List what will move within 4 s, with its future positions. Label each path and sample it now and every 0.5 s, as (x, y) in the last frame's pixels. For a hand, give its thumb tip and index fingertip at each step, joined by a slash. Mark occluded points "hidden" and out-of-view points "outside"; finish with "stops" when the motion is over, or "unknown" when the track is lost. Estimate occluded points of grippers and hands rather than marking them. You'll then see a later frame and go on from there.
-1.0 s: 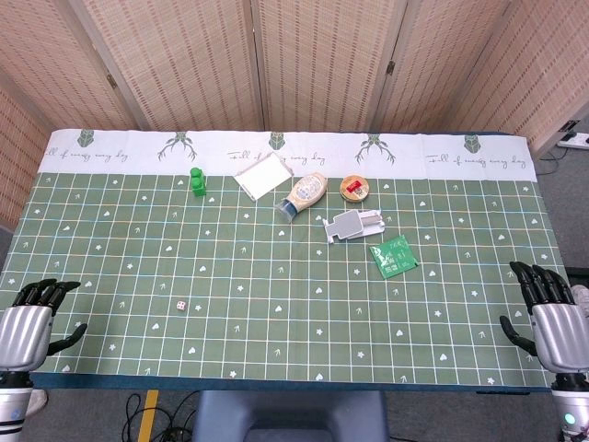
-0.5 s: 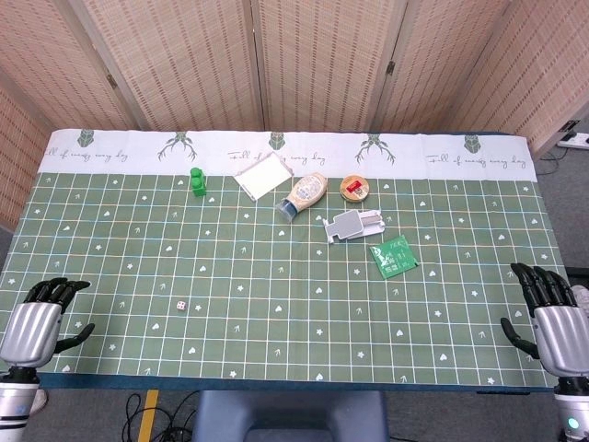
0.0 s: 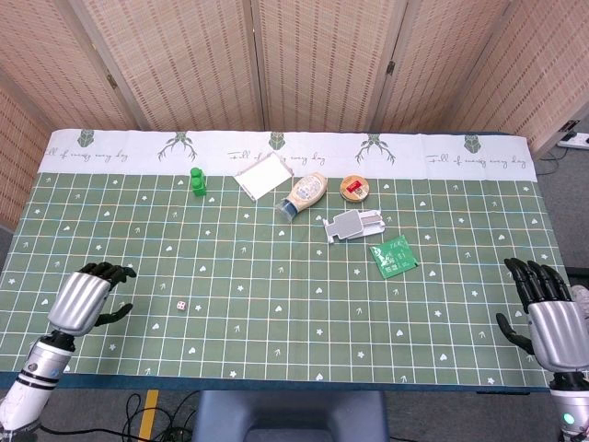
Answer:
small white die: (181, 306) (181, 306) (181, 306) (181, 306) (181, 306) (182, 300) (210, 263) (205, 230) (205, 230)
left robot hand: (131, 306)/(134, 274) (163, 311)/(173, 285) (172, 313)/(180, 293) (178, 310)/(182, 296) (179, 310)/(183, 299) (180, 305)/(182, 294) (186, 264)/(185, 211) (163, 274)/(161, 220) (96, 302)/(88, 256)
right robot hand: (499, 315)/(506, 260) (501, 314)/(509, 259) (503, 314)/(512, 259) (507, 316)/(517, 261) (511, 316)/(523, 262) (513, 315)/(525, 261) (516, 315)/(530, 261) (518, 314)/(531, 259) (508, 313)/(517, 258)

